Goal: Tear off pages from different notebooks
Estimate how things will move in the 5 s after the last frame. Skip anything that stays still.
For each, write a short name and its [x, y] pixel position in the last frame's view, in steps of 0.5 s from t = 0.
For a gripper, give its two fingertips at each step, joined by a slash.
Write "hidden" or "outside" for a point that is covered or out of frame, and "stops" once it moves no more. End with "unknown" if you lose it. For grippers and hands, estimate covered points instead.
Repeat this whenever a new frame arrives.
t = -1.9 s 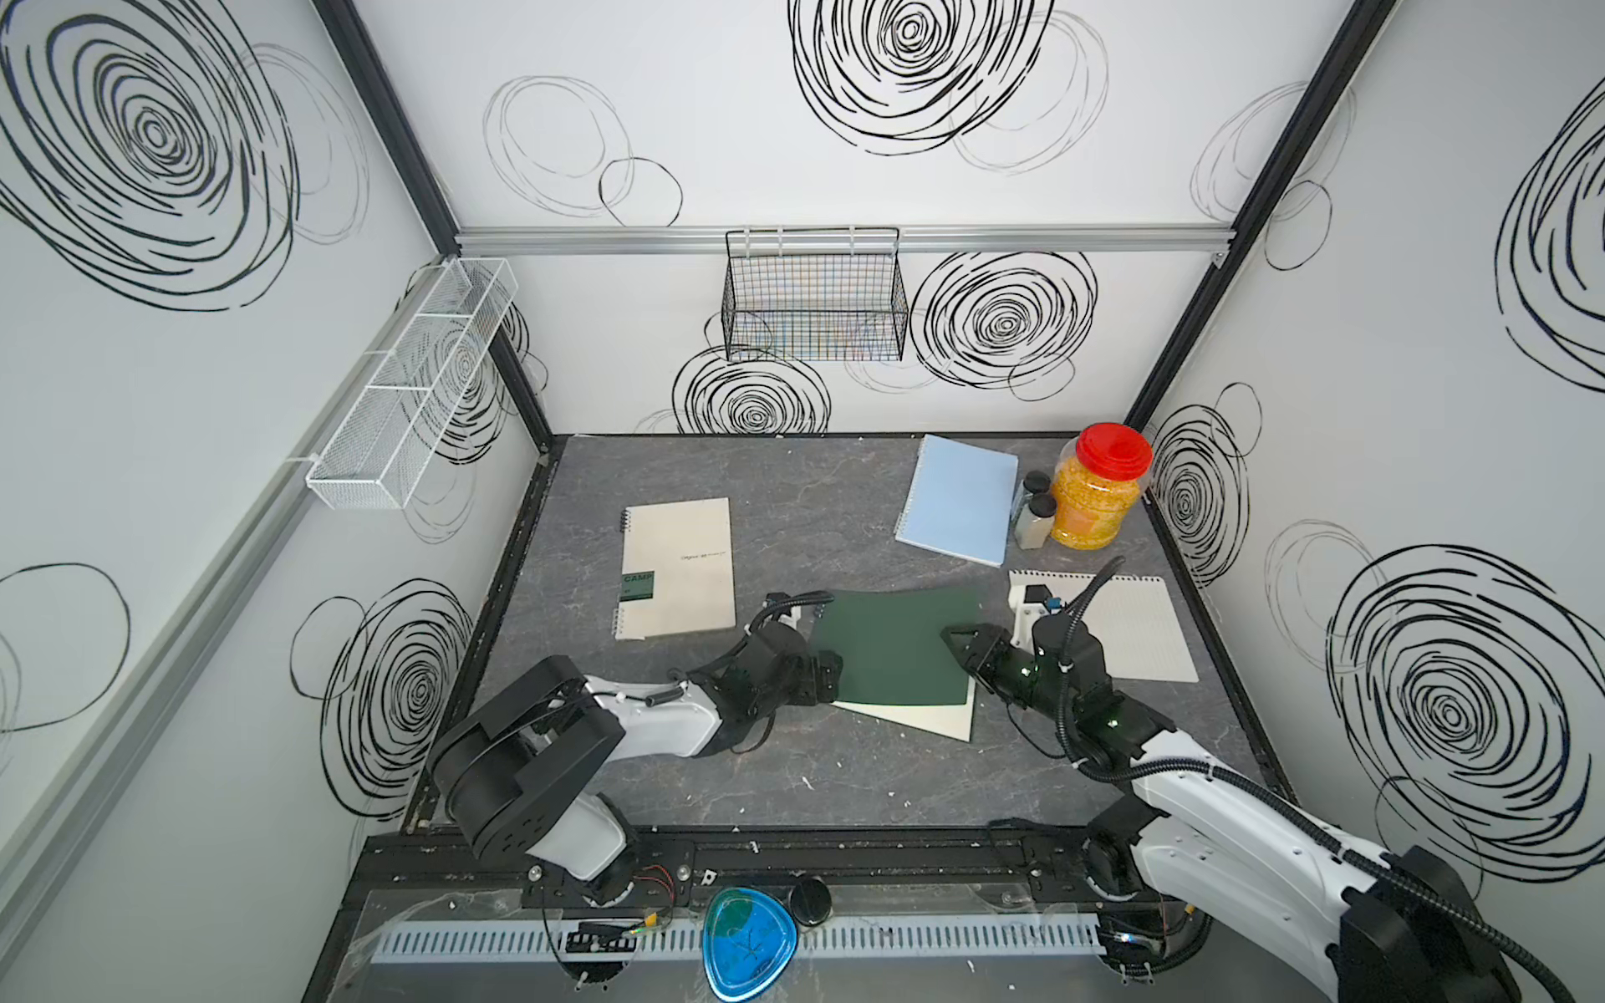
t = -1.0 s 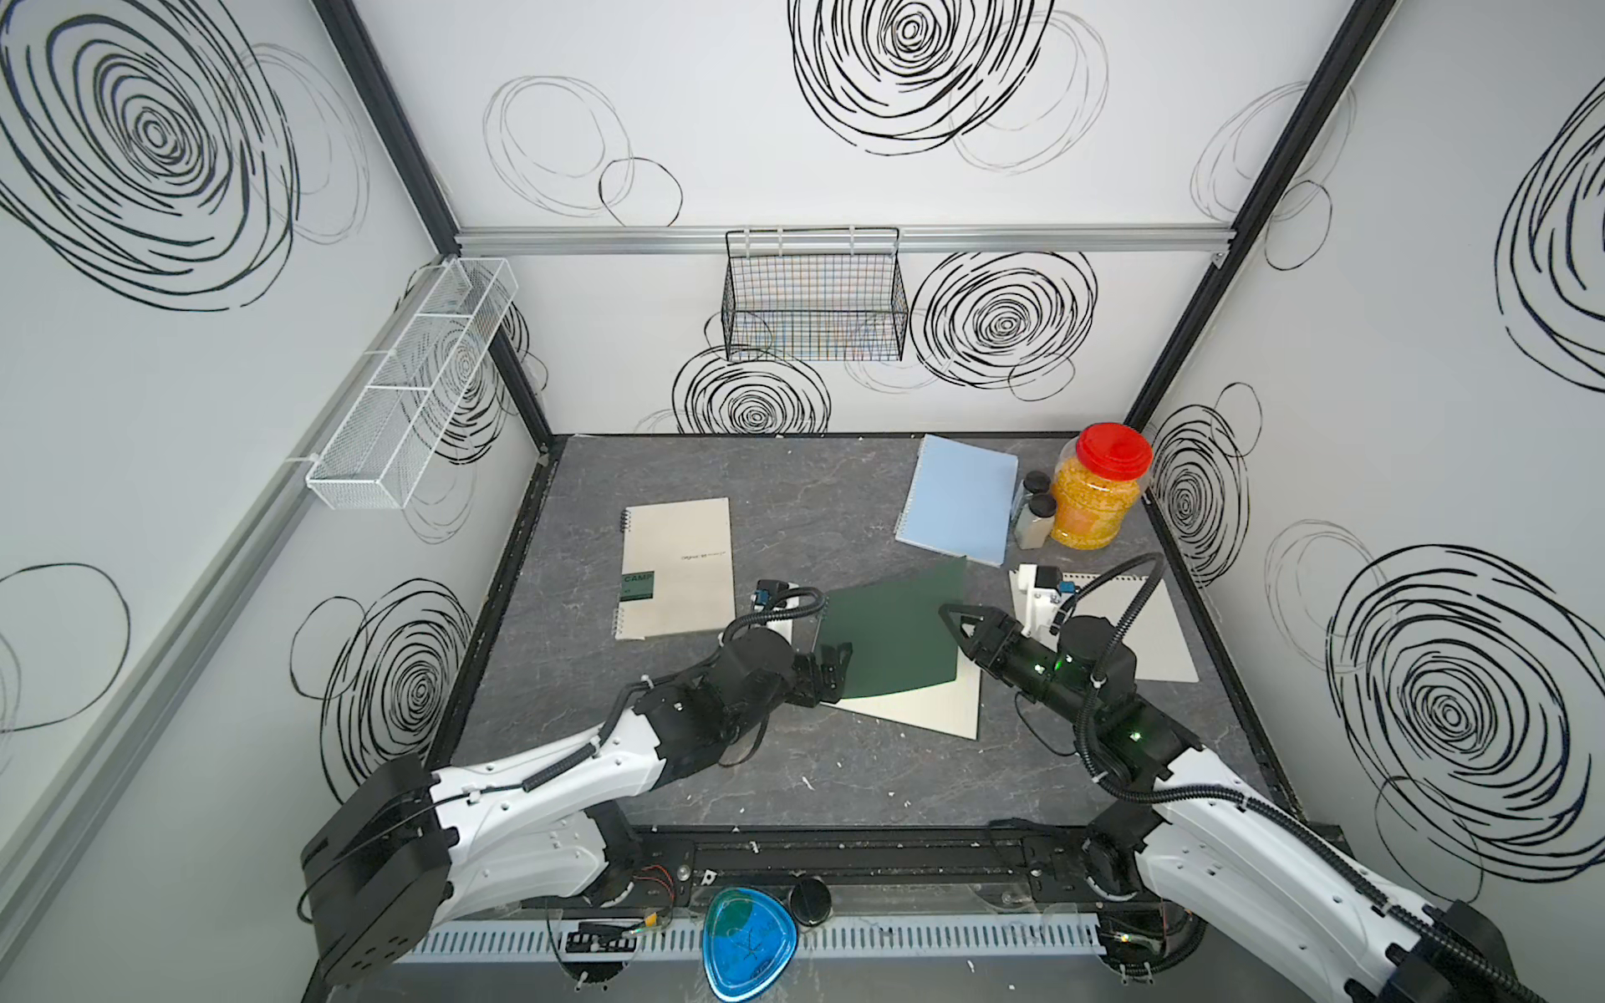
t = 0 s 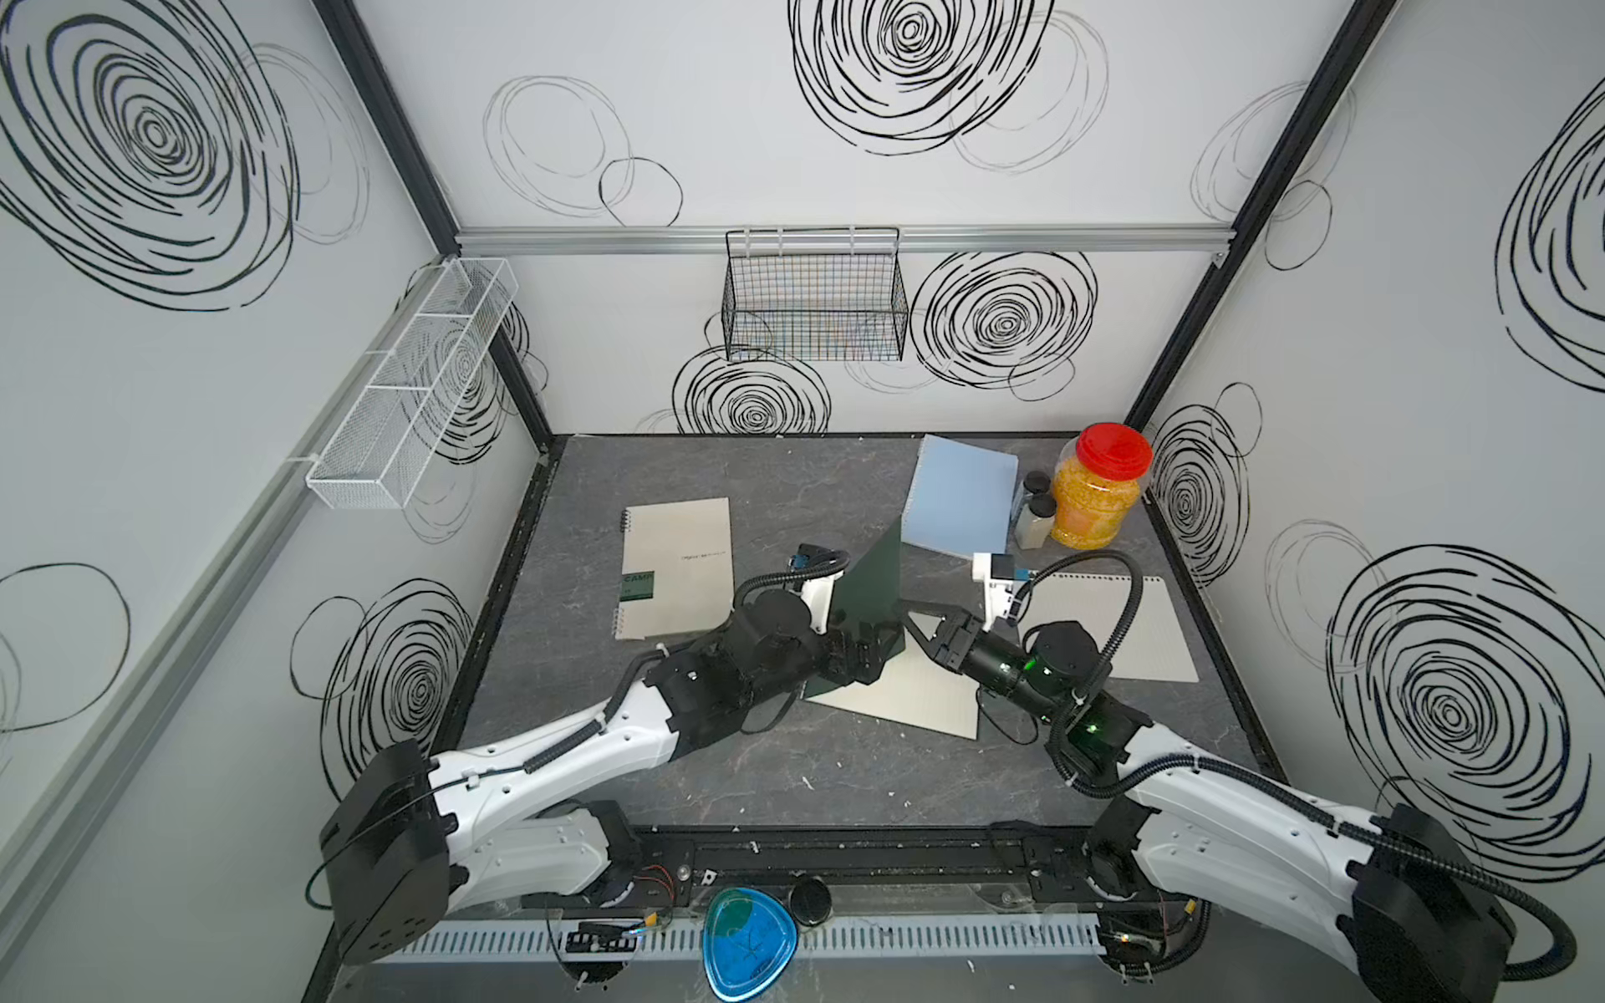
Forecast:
robot's left gripper: [847, 613]/[899, 628] [841, 591]/[895, 605] [840, 570]/[890, 576] [852, 574]/[878, 577] [861, 576]/[864, 576] [862, 576]/[865, 577] [868, 583]/[868, 583] [867, 586]/[868, 586] stops
robot's right gripper: [893, 605]/[897, 608] [883, 605]/[886, 607] [864, 622]/[868, 624] [863, 623]/[867, 625] [861, 624]/[866, 626] [864, 624]/[870, 626] [877, 606]/[888, 613] [868, 576]/[884, 589] [868, 574]/[881, 587] [870, 589]/[884, 603] [912, 631]/[941, 654]

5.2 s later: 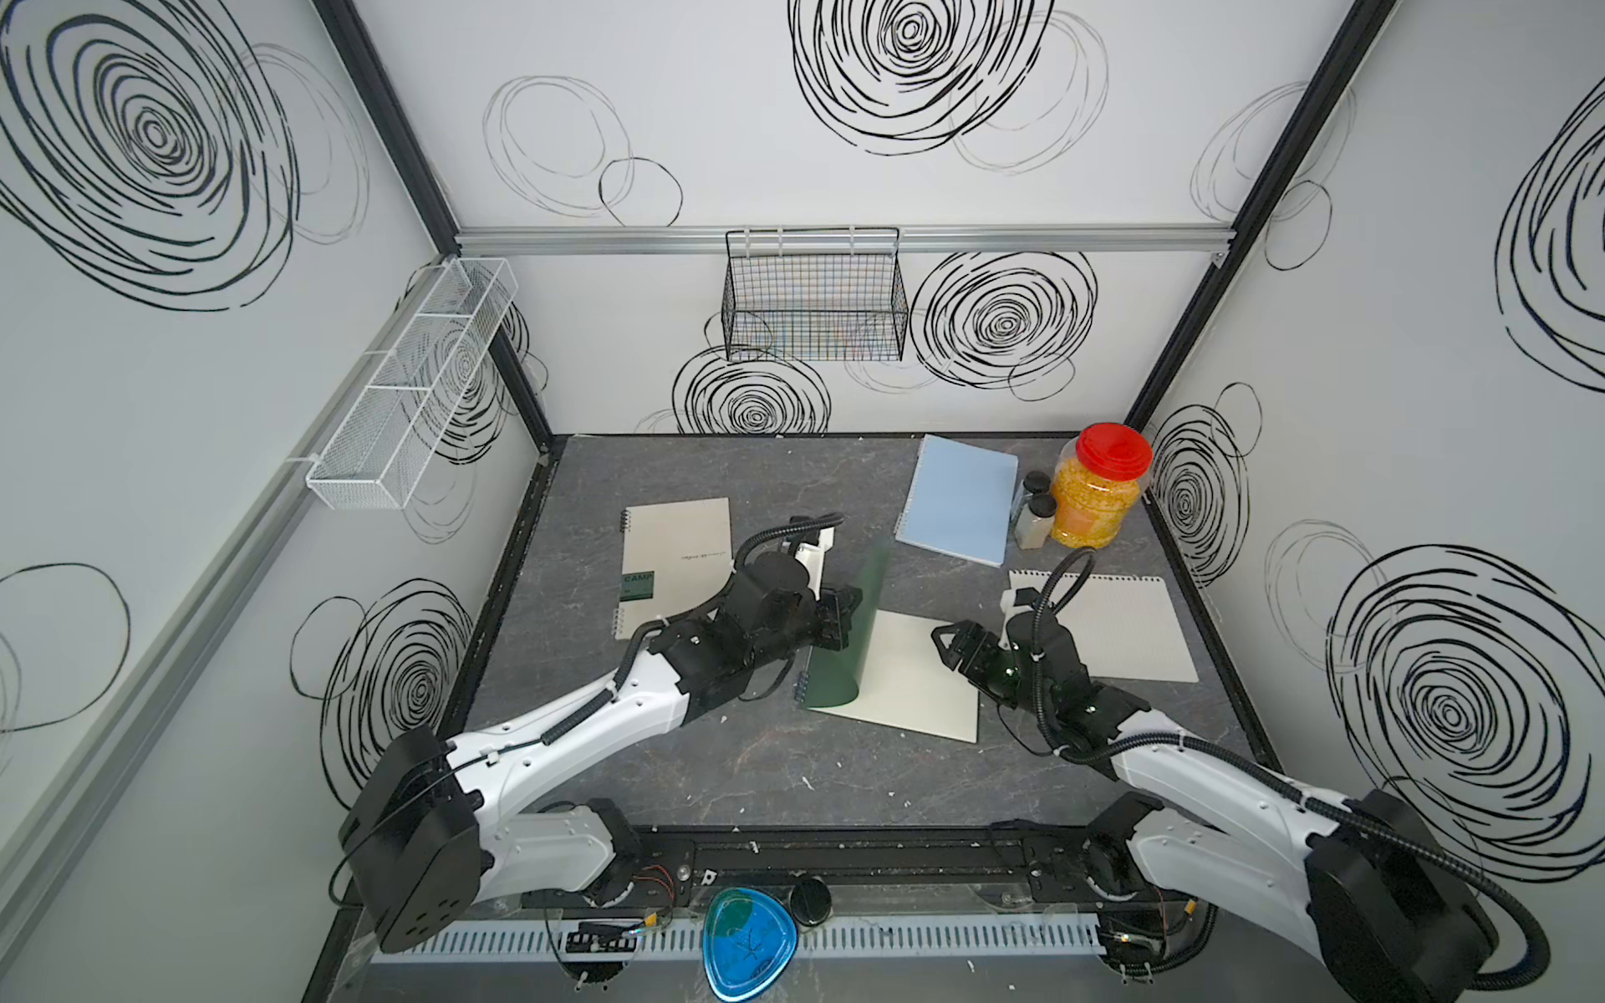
robot's right gripper: [933, 633]/[964, 656] [962, 656]/[995, 676] [966, 672]/[999, 683] [955, 680]/[986, 688] stops

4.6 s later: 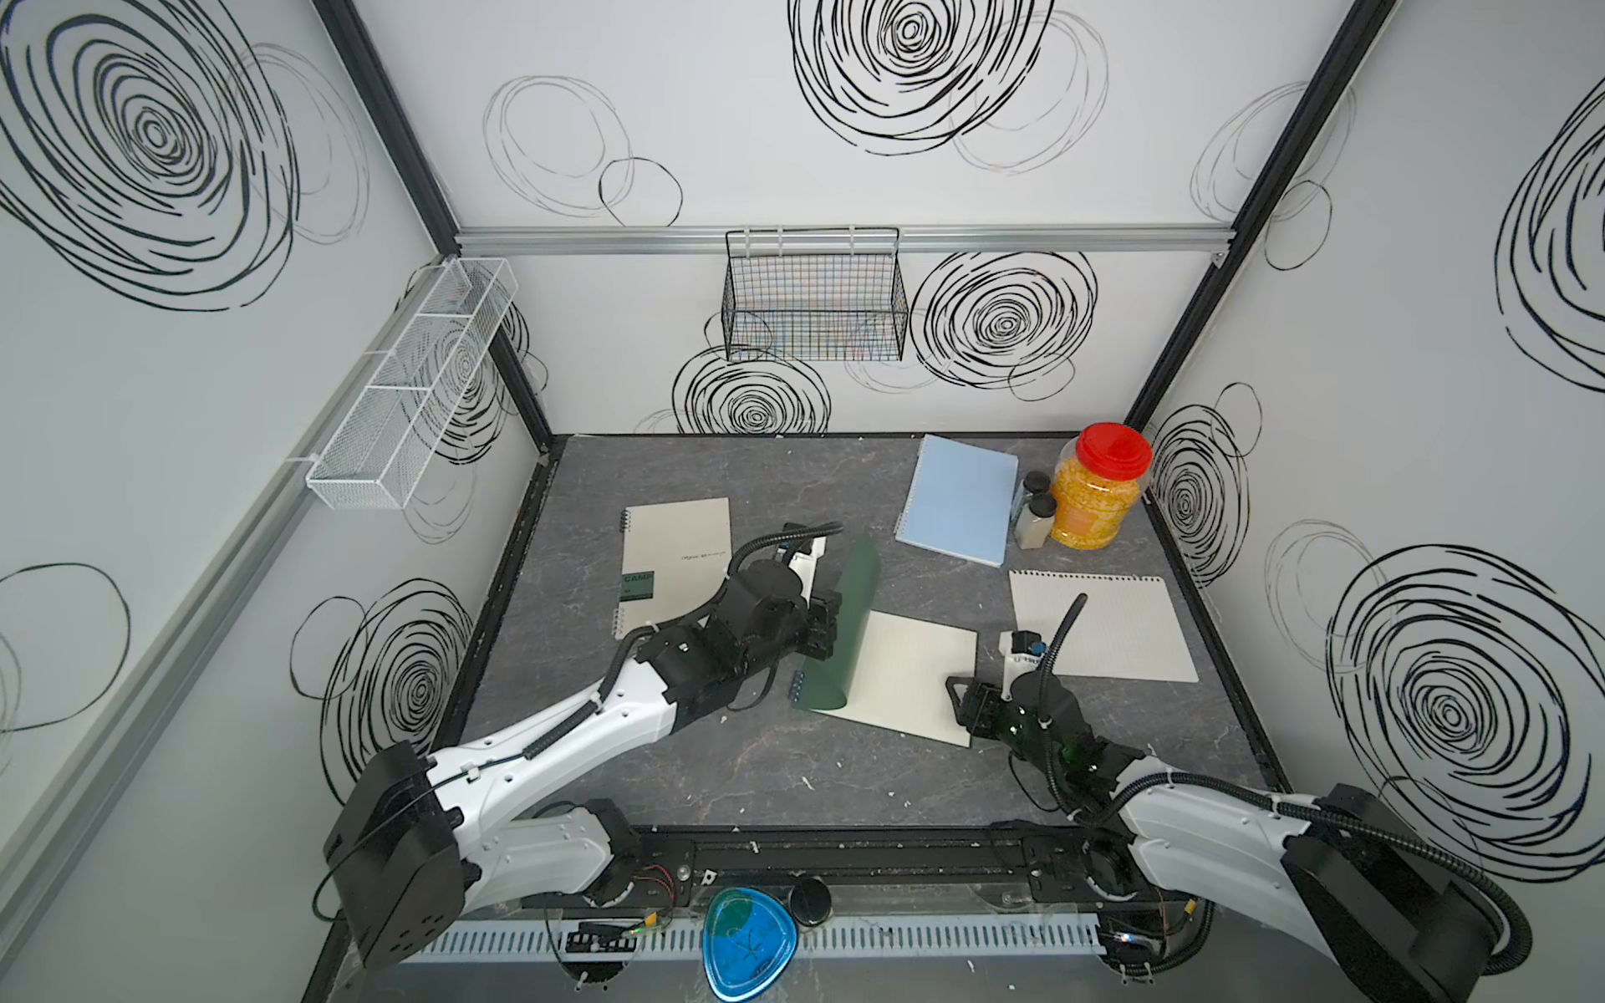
green spiral notebook: [878, 649] [878, 649] [878, 649] [878, 649] [877, 649] [873, 648] [868, 646] [861, 643] [838, 628] [827, 624] [820, 624]
robot's left gripper: [838, 598]/[839, 598] [837, 599]/[838, 599] [837, 599]/[838, 599] [837, 599]/[838, 599] [837, 598]/[838, 598] [834, 596]/[835, 596] [818, 589]/[819, 589] [794, 584]/[794, 584] [712, 555]/[713, 555] [664, 554]/[664, 554] [651, 575]/[651, 574]
robot's right gripper: [947, 682]/[974, 687] [948, 679]/[974, 685] [948, 677]/[974, 682] [944, 676]/[970, 681] [940, 680]/[966, 686] [928, 674]/[952, 680] [925, 670]/[944, 676] [932, 670]/[935, 672] [944, 672]/[945, 673] stops

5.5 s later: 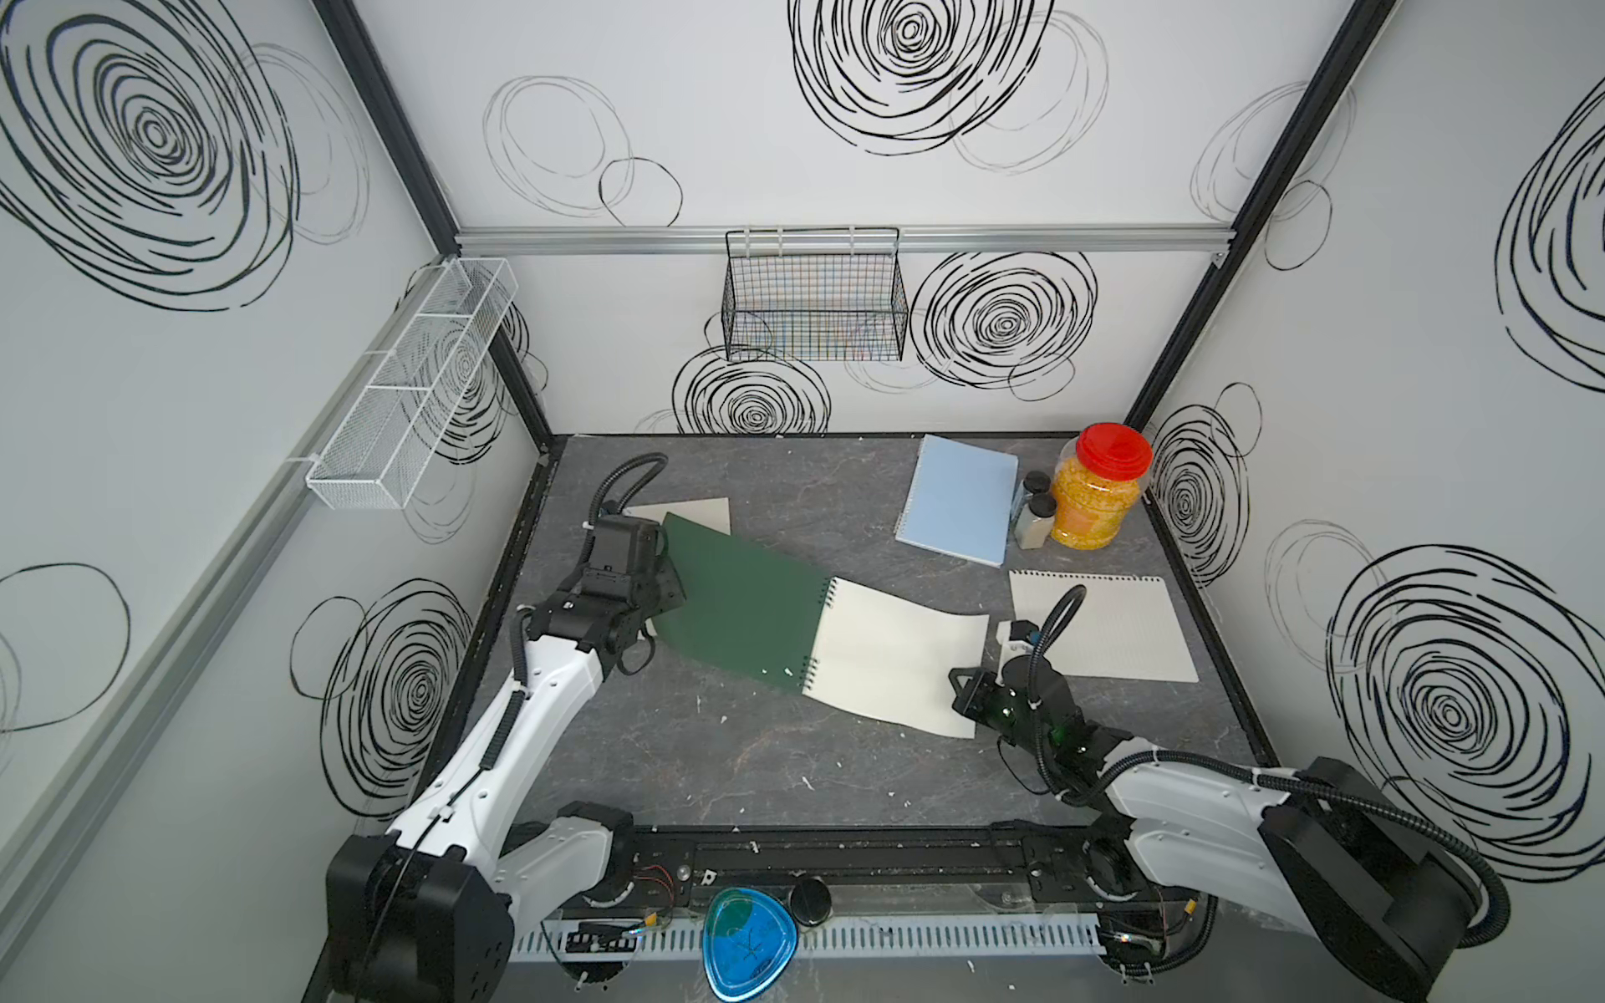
green spiral notebook: [820, 624] [823, 627] [828, 627] [835, 627] [765, 622] [772, 590] [766, 553] [812, 544] [831, 548] [834, 559] [835, 562]
white notebook page: [898, 654] [903, 657] [910, 654] [918, 654] [988, 642] [996, 644] stops
robot's left gripper: [650, 578]/[650, 578] [653, 581]/[654, 581] [657, 584]/[658, 584] [659, 584]/[660, 584] [631, 568]/[632, 567] [662, 502]/[663, 502] [713, 464]/[714, 465] [791, 455]/[792, 455] [828, 446]/[831, 450] [861, 485]/[886, 521] [855, 589]/[872, 628]
robot's right gripper: [954, 674]/[956, 674] [959, 673]/[961, 674] [967, 667]/[969, 668] [979, 660]/[981, 662] [1017, 664]/[1018, 665] [1025, 660]/[1027, 661] [1035, 669]/[1036, 671] [1039, 672]/[1040, 674] stops

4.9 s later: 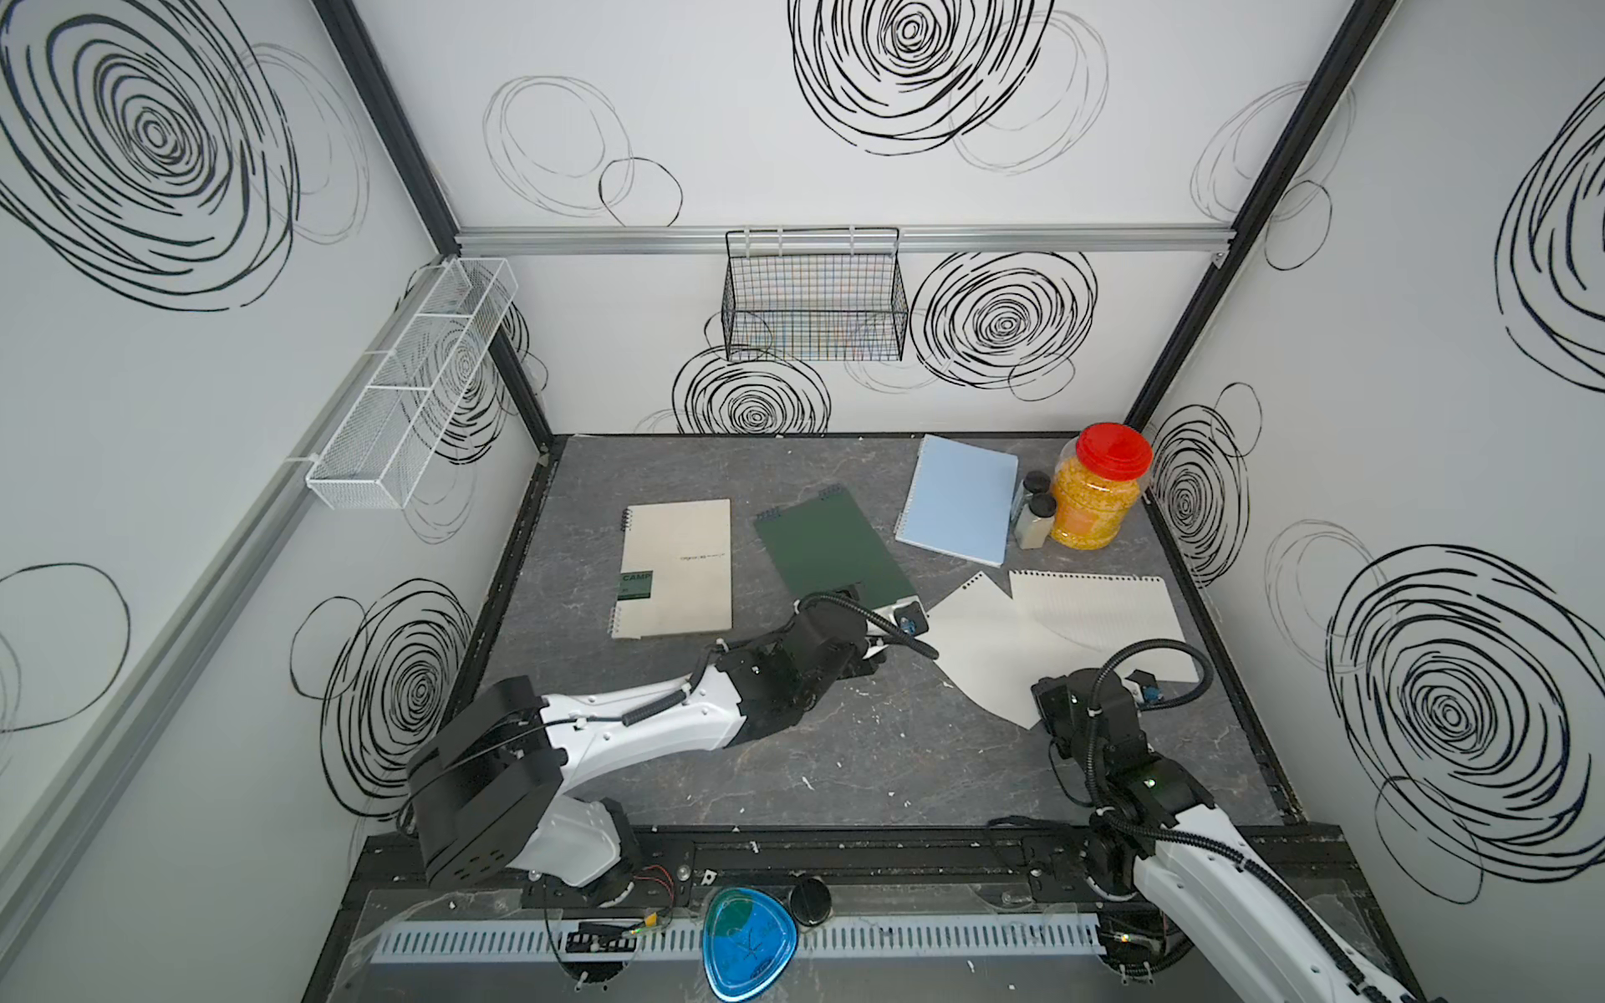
green spiral notebook: [835, 562] [835, 562] [833, 559] [830, 540] [827, 522] stops
white notebook page: [1003, 647] [1003, 647] [1003, 647] [1003, 647] [999, 650] [988, 659] [988, 655] [974, 653] [971, 656] stops
robot's left gripper: [862, 582]/[879, 621] [837, 605]/[851, 641] [831, 605]/[844, 637] [822, 582]/[835, 608] [799, 560]/[812, 585] [799, 554]/[824, 580] [663, 597]/[726, 604] [608, 642]/[665, 622] stops
robot's right gripper: [1044, 682]/[1045, 684] [1046, 682]/[1046, 684] [1046, 681]/[1046, 683] [1045, 681]/[1046, 683] [1043, 683]/[1043, 685] [1035, 692]/[1035, 695] [1030, 688]/[1031, 690] [1004, 673]/[1011, 704] [982, 654]/[990, 718] [971, 657]/[984, 719] [953, 631]/[976, 679]

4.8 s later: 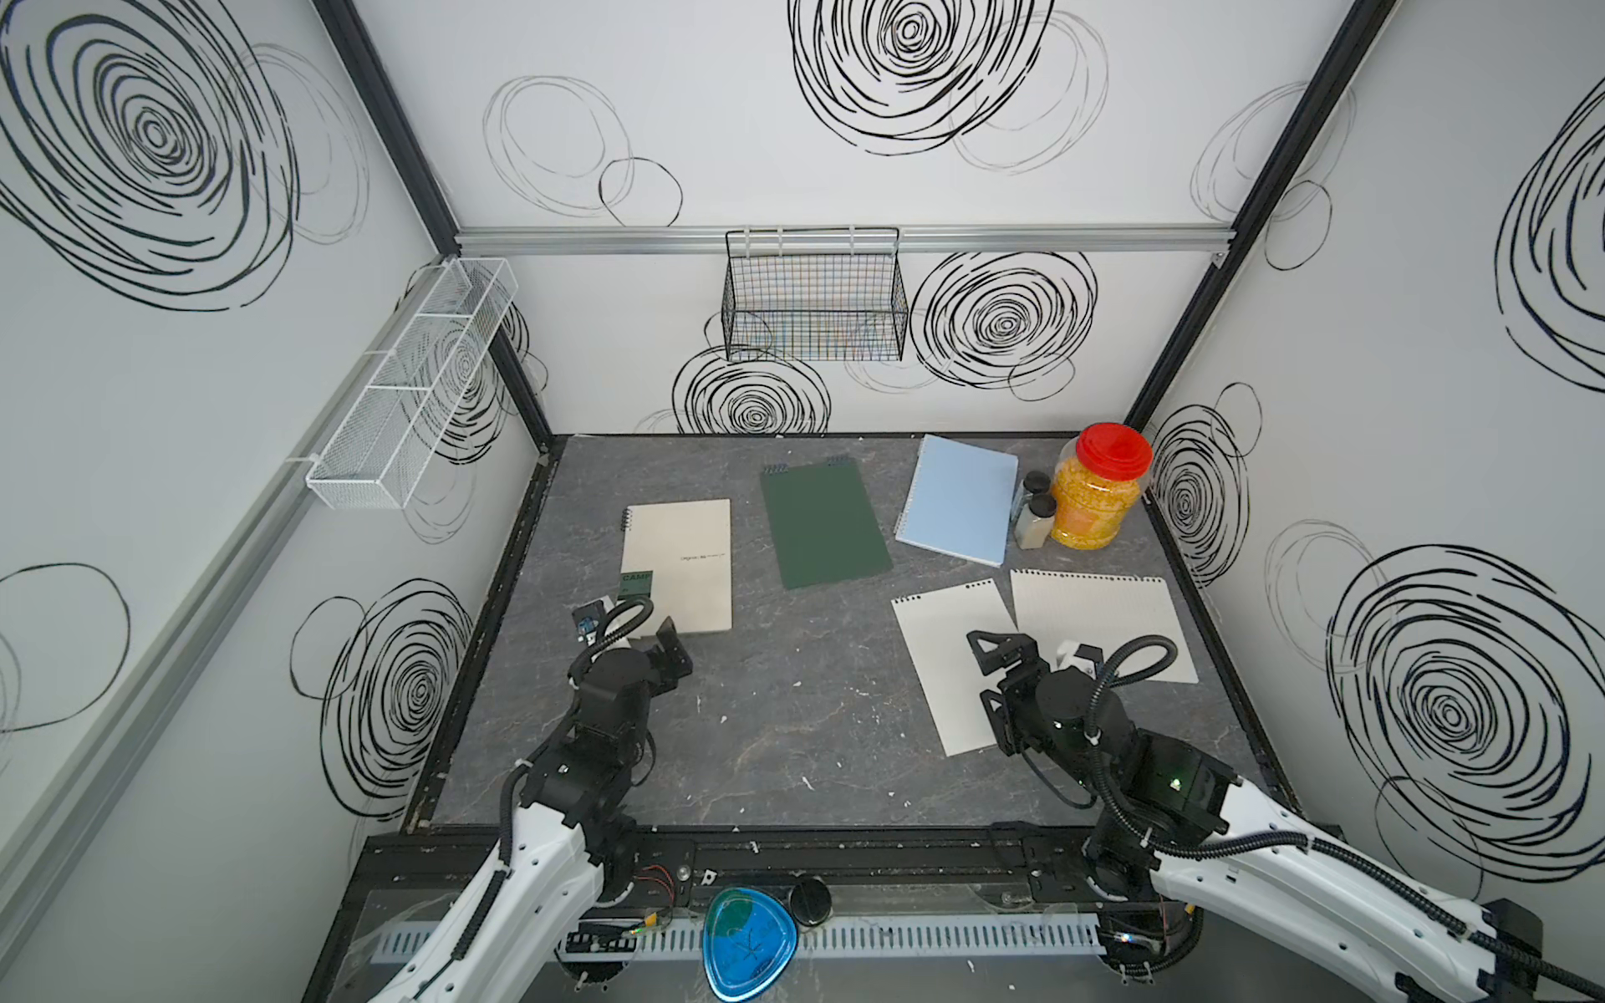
beige spiral notebook: [675, 567] [675, 567] [675, 567] [675, 567] [675, 567] [673, 569] [676, 586] [707, 634] [722, 655] stops
robot's left gripper: [607, 646]/[668, 622] [606, 653]/[667, 628] [603, 588]/[661, 557] [576, 573]/[630, 538] [595, 581]/[642, 550] [609, 596]/[653, 562] [621, 618]/[668, 584] [652, 671]/[706, 642] [664, 706]/[717, 675] [638, 711]/[694, 676] [633, 696]/[684, 659]
robot's right gripper: [969, 636]/[983, 692] [896, 628]/[937, 655] [849, 635]/[897, 650] [795, 624]/[841, 630] [745, 597]/[781, 604] [714, 596]/[747, 603] [702, 616]/[734, 621] [746, 684]/[776, 687] [785, 726]/[816, 726] [818, 689]/[851, 696] [782, 657]/[813, 664]

